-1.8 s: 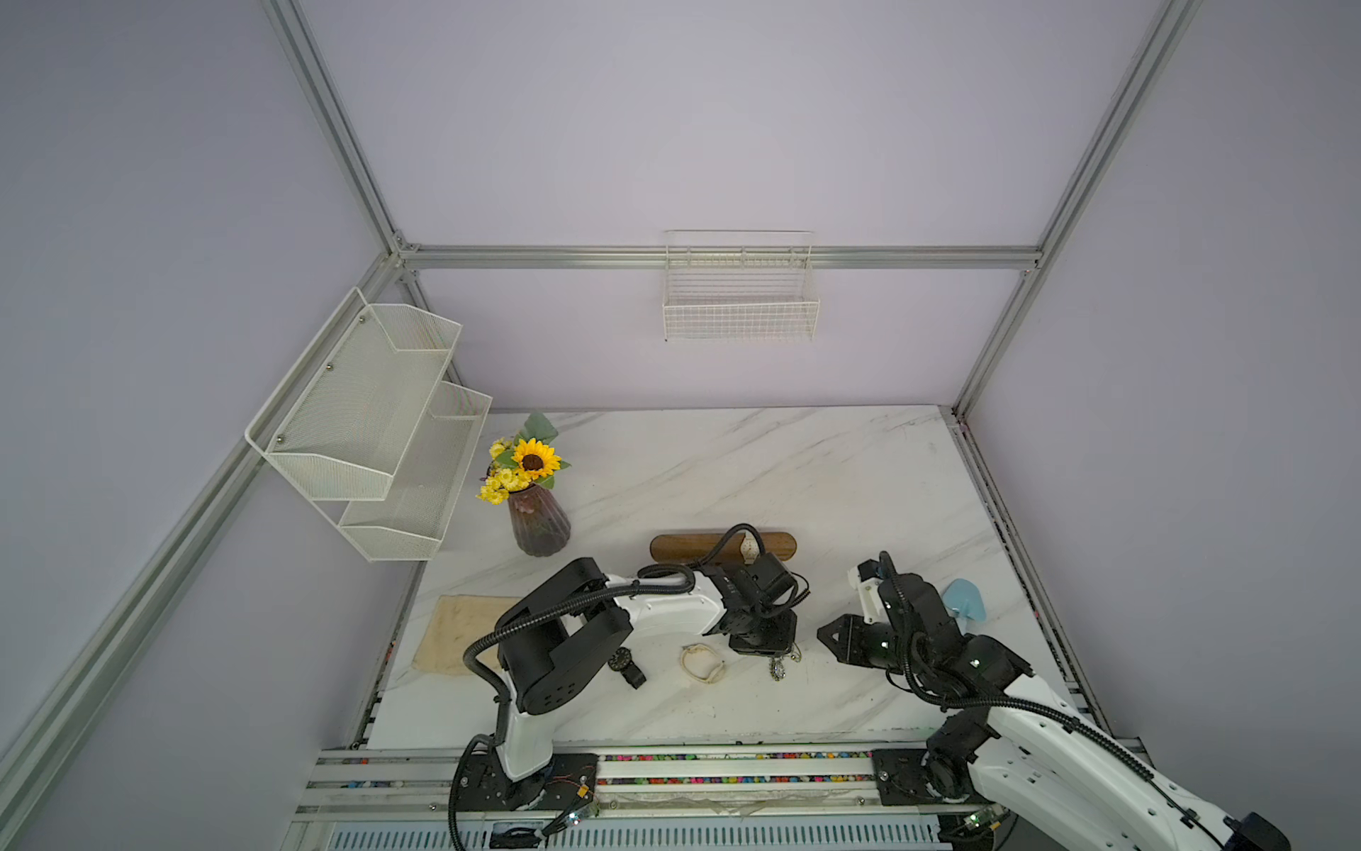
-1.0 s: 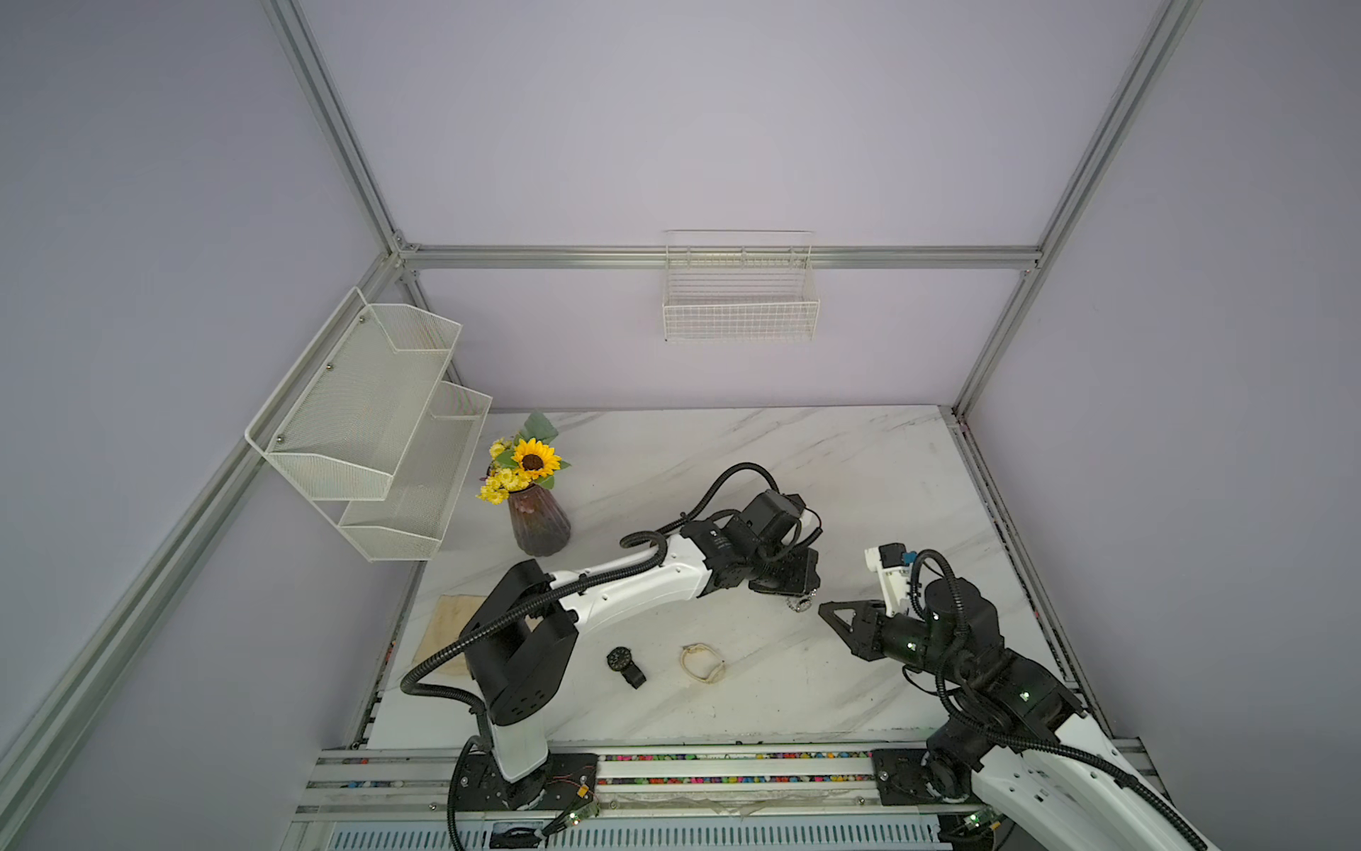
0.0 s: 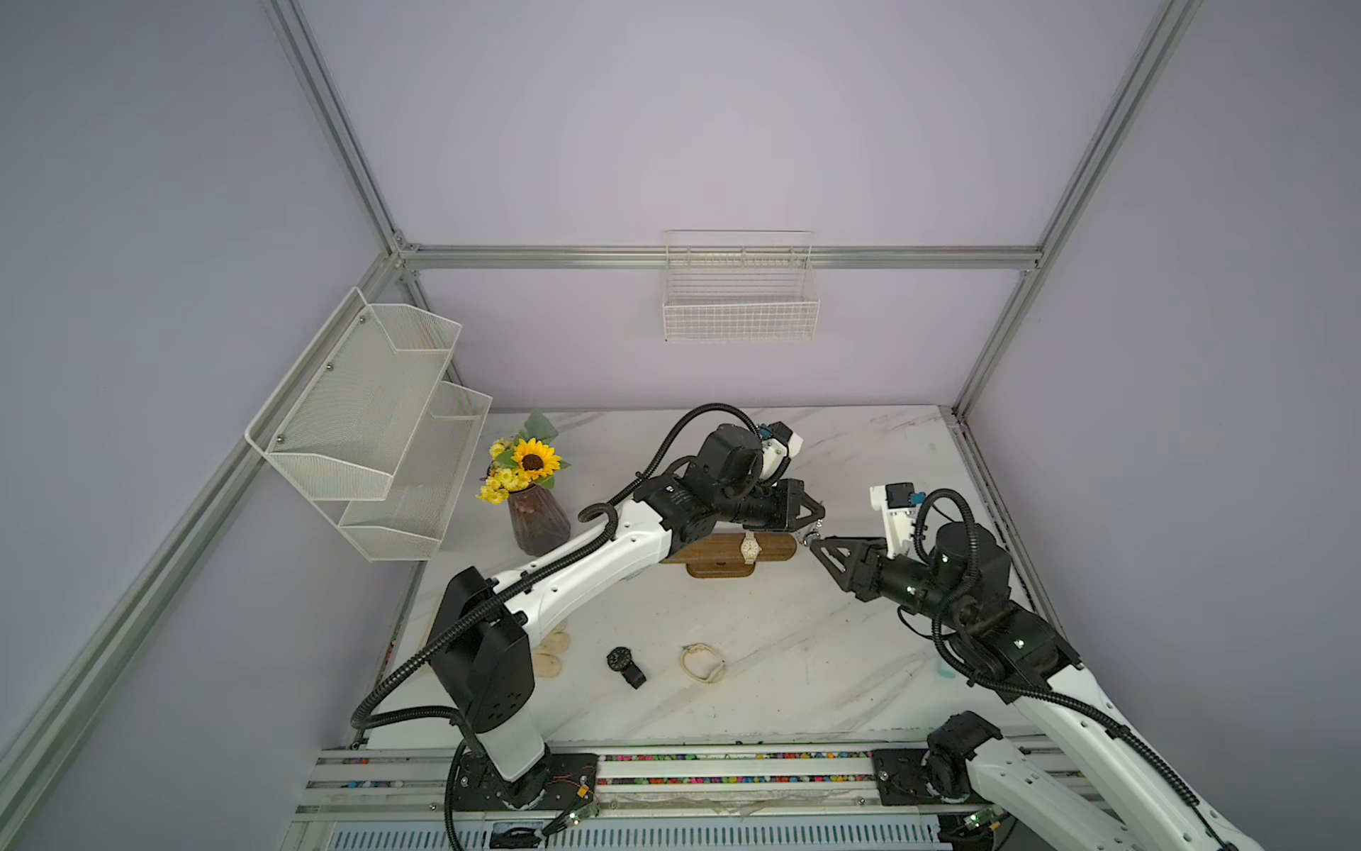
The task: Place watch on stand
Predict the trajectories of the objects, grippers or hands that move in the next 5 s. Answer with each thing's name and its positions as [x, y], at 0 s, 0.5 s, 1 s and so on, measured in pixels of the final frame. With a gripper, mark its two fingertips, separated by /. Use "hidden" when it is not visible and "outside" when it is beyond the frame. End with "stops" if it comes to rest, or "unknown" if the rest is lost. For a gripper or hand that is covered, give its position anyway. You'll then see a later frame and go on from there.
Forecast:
robot's left gripper: [822, 512]/[823, 512] [817, 491]/[818, 491] [816, 485]/[817, 485] [817, 487]/[818, 487] [818, 485]/[819, 485] [817, 485]/[818, 485] [798, 491]/[814, 485] [752, 483]/[772, 478] [734, 511]/[756, 507] [719, 522]/[743, 516] [690, 525]/[715, 517]
robot's right gripper: [813, 544]/[826, 542] [824, 512]/[832, 511] [816, 514]/[822, 509] [810, 505]/[814, 500] [810, 502]/[811, 497] [810, 502]/[810, 501] [804, 506]/[804, 506] [804, 515]/[805, 516] [822, 548]/[822, 550] [815, 550]/[816, 552] [801, 537]/[802, 539]

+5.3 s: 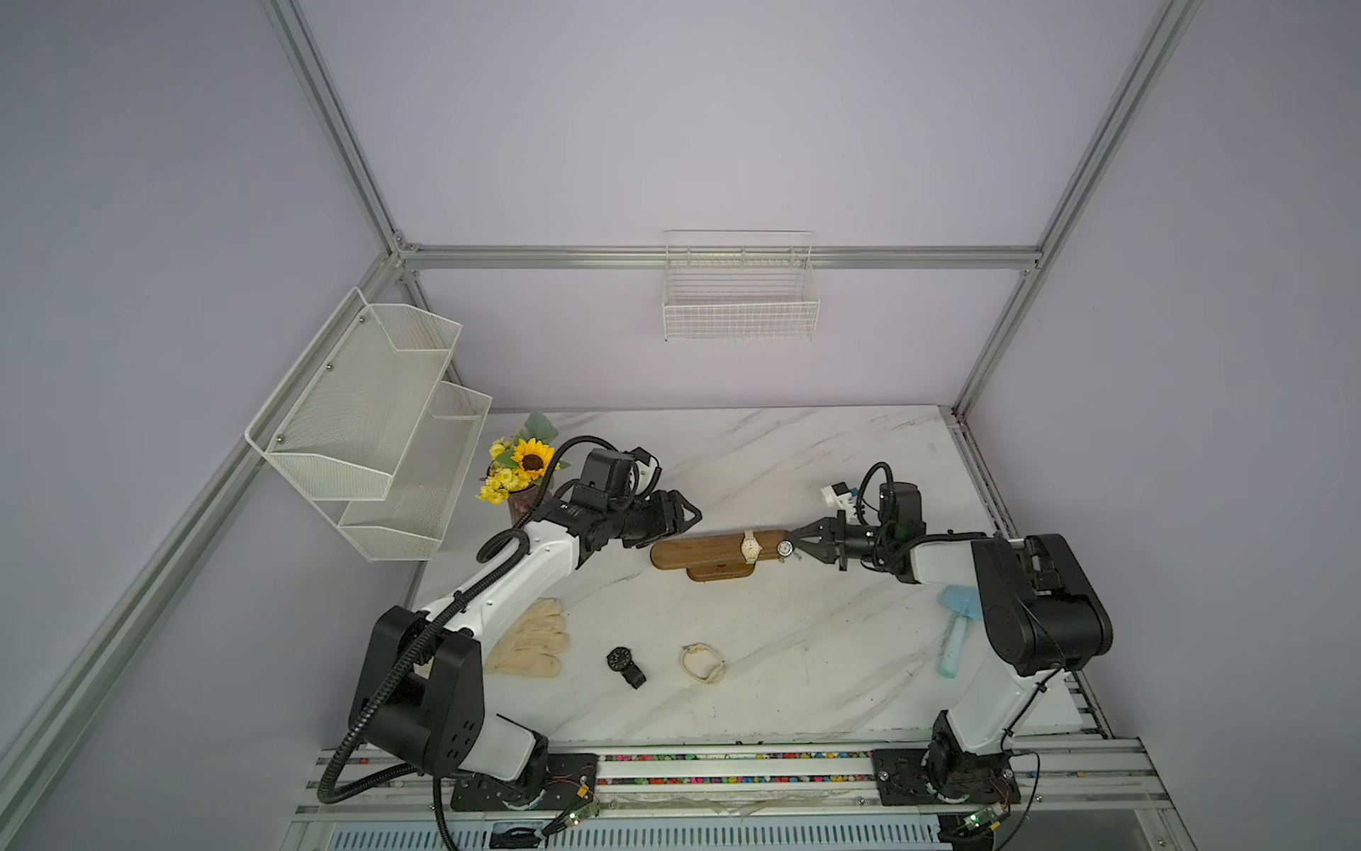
robot's left gripper: [676, 526]/[701, 516] [673, 538]/[697, 528] [684, 562]/[707, 556] [643, 581]/[677, 575] [640, 583]/[674, 575] [639, 577]/[671, 568] [639, 561]/[671, 552] [644, 550]/[675, 542] stops

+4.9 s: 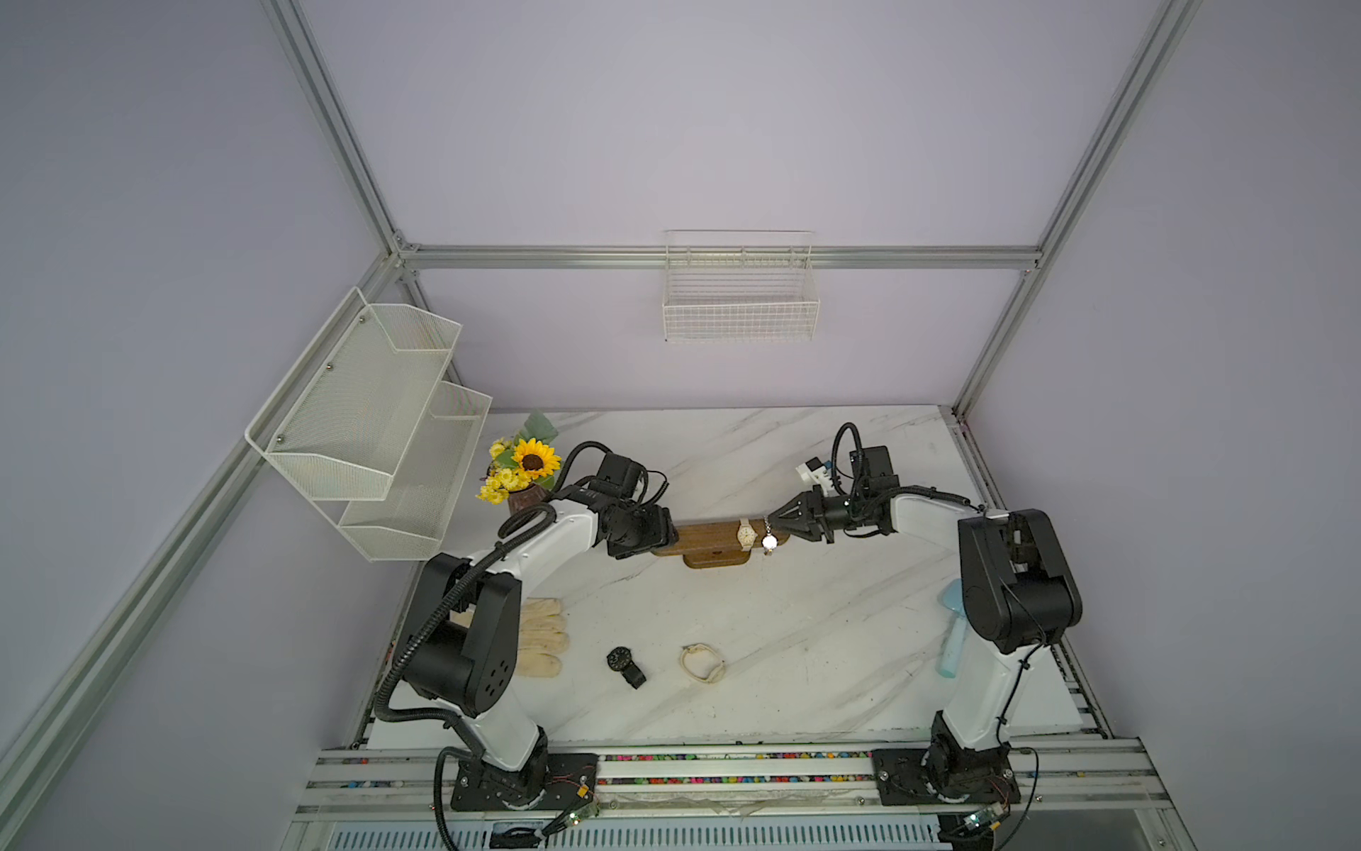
robot's right gripper: [770, 518]/[774, 525] [771, 512]/[776, 519] [789, 491]/[797, 496] [769, 525]/[778, 527] [759, 521]/[771, 521] [764, 527]/[776, 526] [765, 528]/[772, 528] [762, 521]/[768, 521] [758, 517]/[764, 516] stops

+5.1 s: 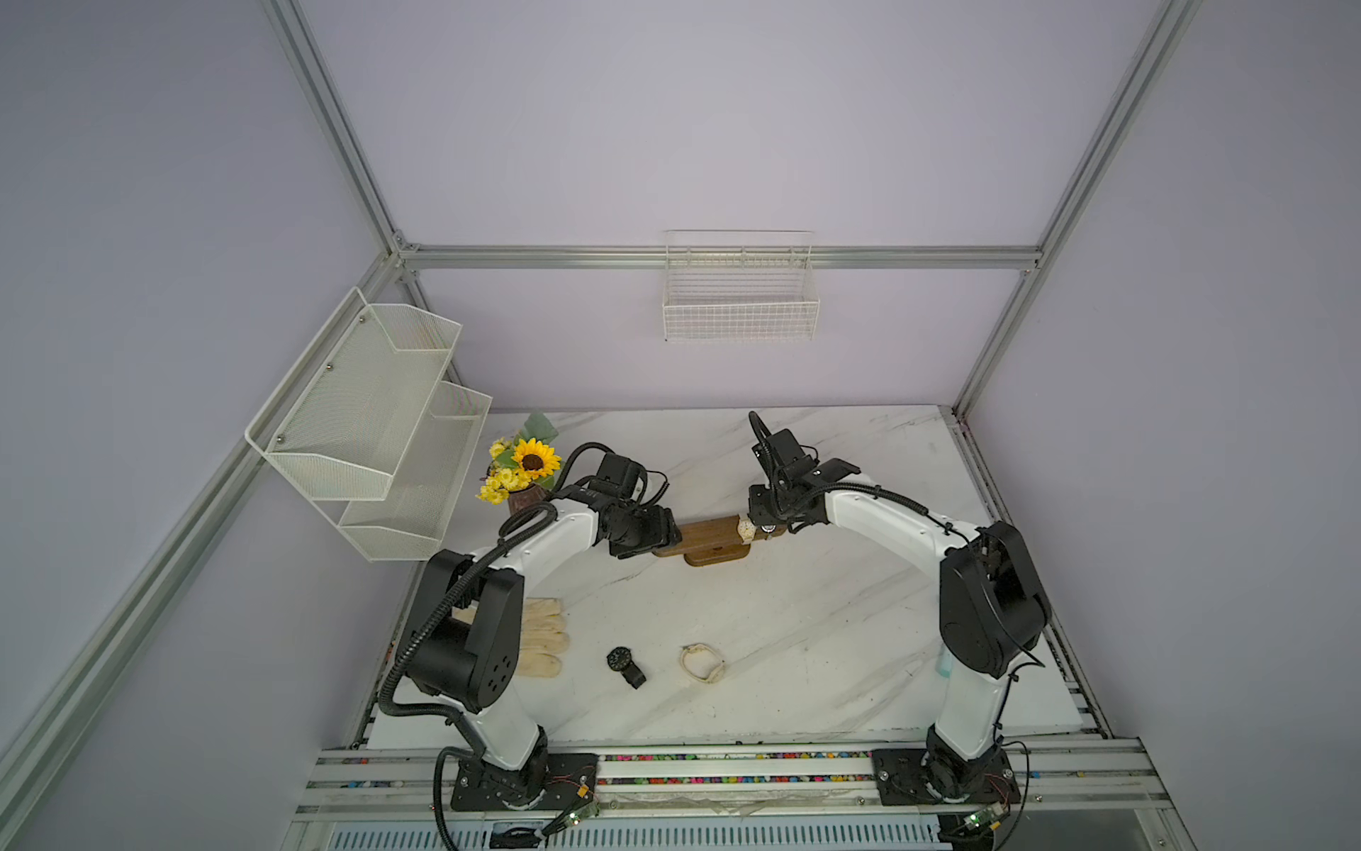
silver watch with white dial: [763, 530] [762, 524] [766, 536] [763, 557] stops
robot's left gripper: [650, 546]/[680, 538] [653, 547]/[682, 539] [652, 547]/[682, 539] [649, 553]/[678, 545] [650, 536]/[680, 528] [651, 501]/[682, 493] [655, 501]/[684, 493] [656, 501]/[684, 492] [657, 510]/[684, 500] stops
robot's right gripper: [763, 509]/[768, 508] [758, 502]/[764, 501] [753, 501]/[768, 500] [769, 494]/[785, 494] [775, 538]/[791, 540] [801, 561]/[814, 568] [788, 562]/[799, 571] [783, 555]/[794, 563] [783, 544]/[793, 552] [784, 535]/[794, 543] [789, 557]/[799, 567]

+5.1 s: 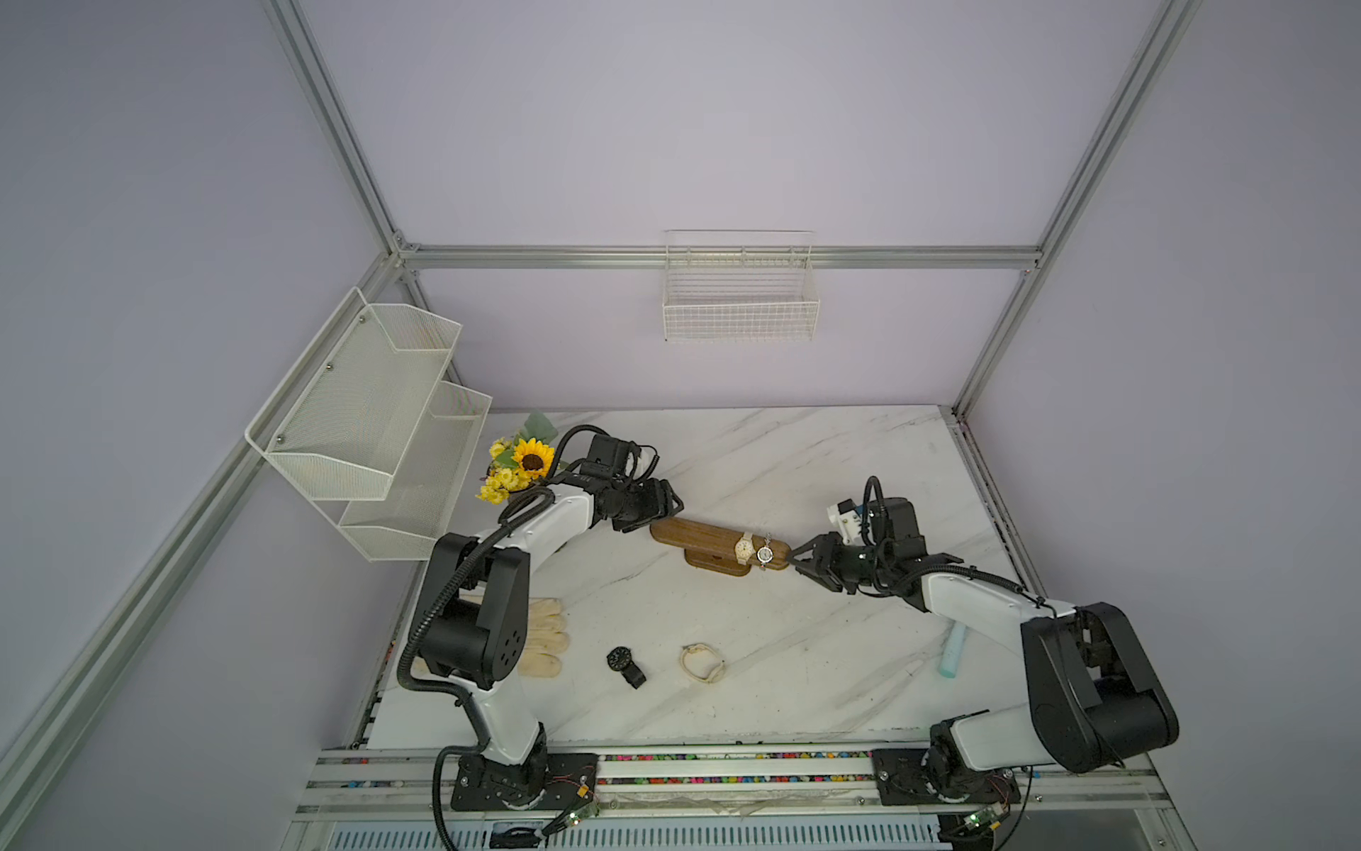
cream watch with looped strap: [702, 662] [702, 662] [702, 662] [702, 662] [702, 662] [703, 658] [702, 654] [700, 635] [715, 585] [731, 559] [735, 576]
robot's left gripper: [656, 516]/[683, 506] [654, 524]/[681, 513] [644, 515]/[673, 506] [630, 493]/[662, 487] [629, 504]/[662, 499] [630, 508]/[662, 504] [629, 515]/[661, 511] [632, 520]/[662, 518] [631, 519]/[662, 521] [682, 542]/[710, 558] [708, 555]/[733, 578]
robot's right gripper: [787, 557]/[797, 567] [783, 552]/[792, 561] [797, 559]/[810, 566] [743, 636]/[761, 635] [696, 646]/[715, 642] [696, 650]/[715, 644] [706, 644]/[713, 642] [701, 643]/[704, 642] [723, 560]/[726, 560] [727, 550]/[729, 550] [727, 572]/[729, 572]

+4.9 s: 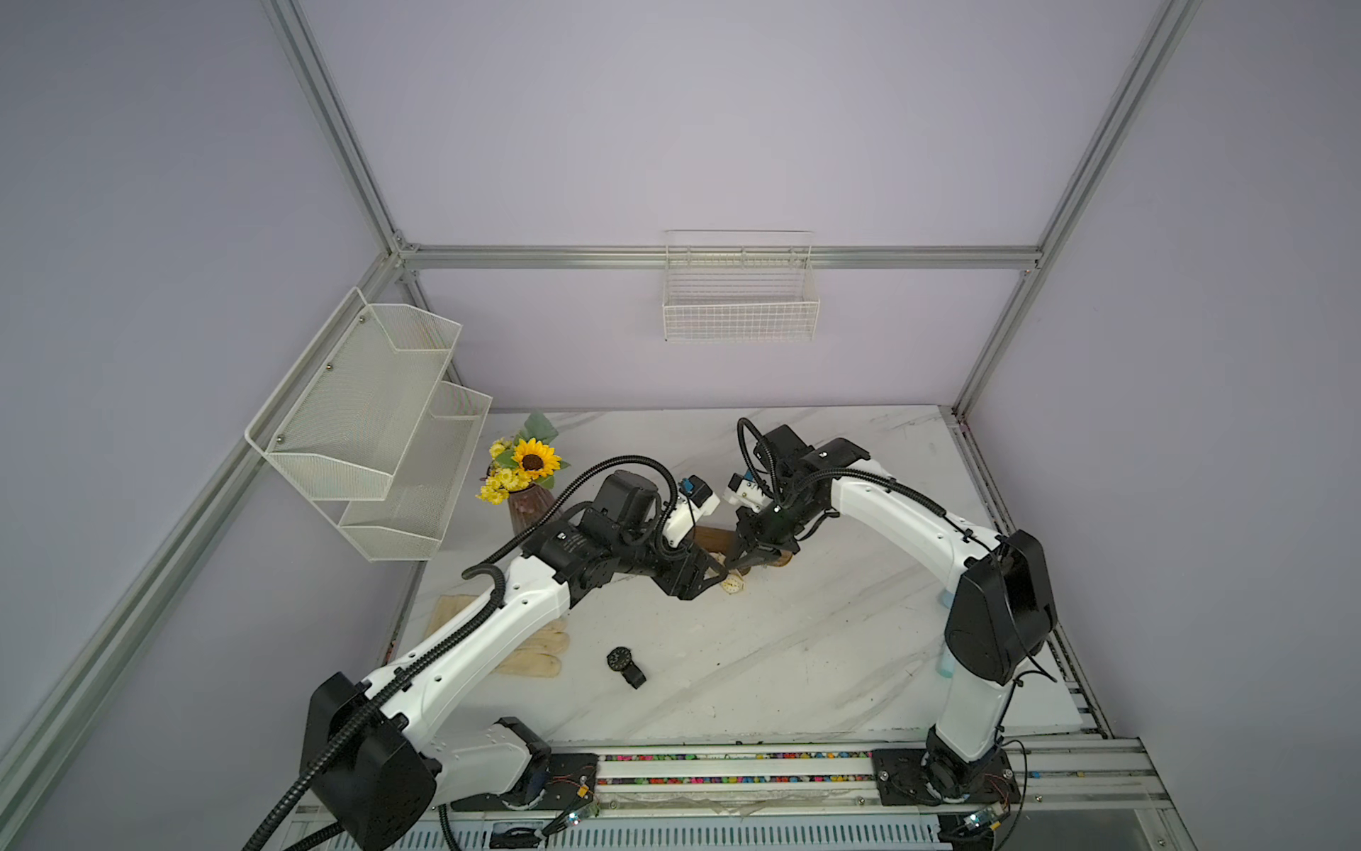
robot's left gripper: [701, 553]/[726, 575] [735, 562]/[755, 585] [735, 573]/[753, 595] [734, 583]/[747, 598] [734, 594]/[743, 605] [738, 591]/[750, 607] [741, 594]/[746, 601] [735, 589]/[750, 606] [732, 583]/[749, 603] [719, 565]/[735, 584] [717, 561]/[733, 579]

